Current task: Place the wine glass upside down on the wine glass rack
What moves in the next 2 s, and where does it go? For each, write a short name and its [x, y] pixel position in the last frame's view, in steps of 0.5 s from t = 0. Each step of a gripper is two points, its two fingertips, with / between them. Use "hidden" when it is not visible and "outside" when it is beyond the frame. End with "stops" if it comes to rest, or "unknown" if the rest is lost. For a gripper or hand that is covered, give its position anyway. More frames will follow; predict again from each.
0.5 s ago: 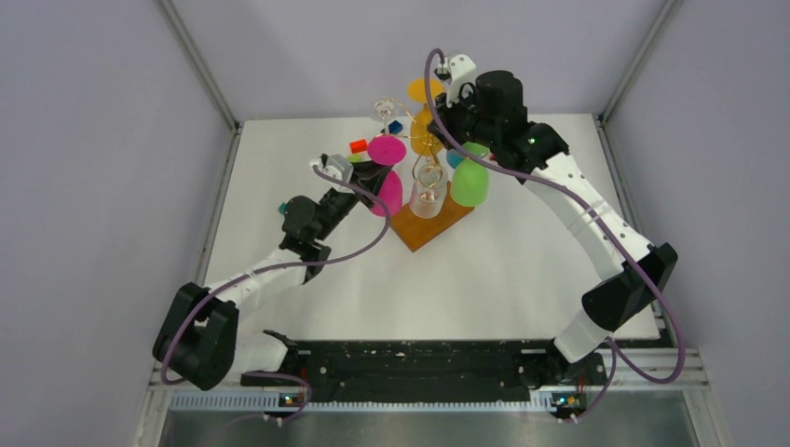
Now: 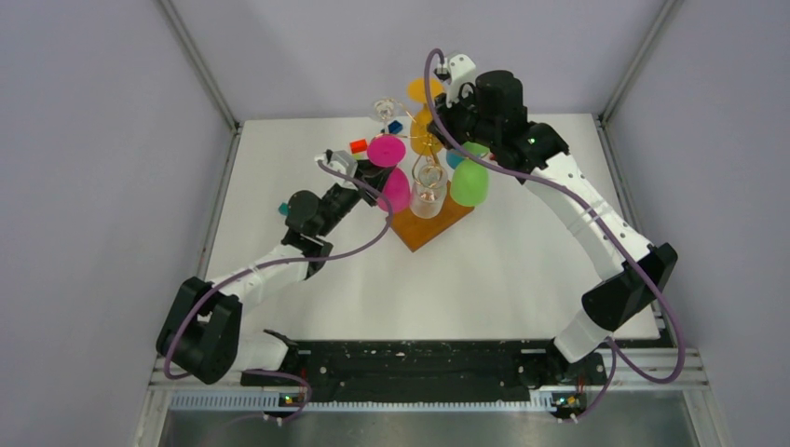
robot's left gripper: [391, 158]/[396, 161] [372, 155]/[401, 175] [347, 175]/[379, 189] [323, 191]/[357, 193] [306, 213]/[341, 207]
robot's right gripper: [429, 127]/[431, 126] [428, 128]/[432, 125] [426, 129]/[436, 122] [426, 134]/[454, 112] [496, 154]/[536, 142]

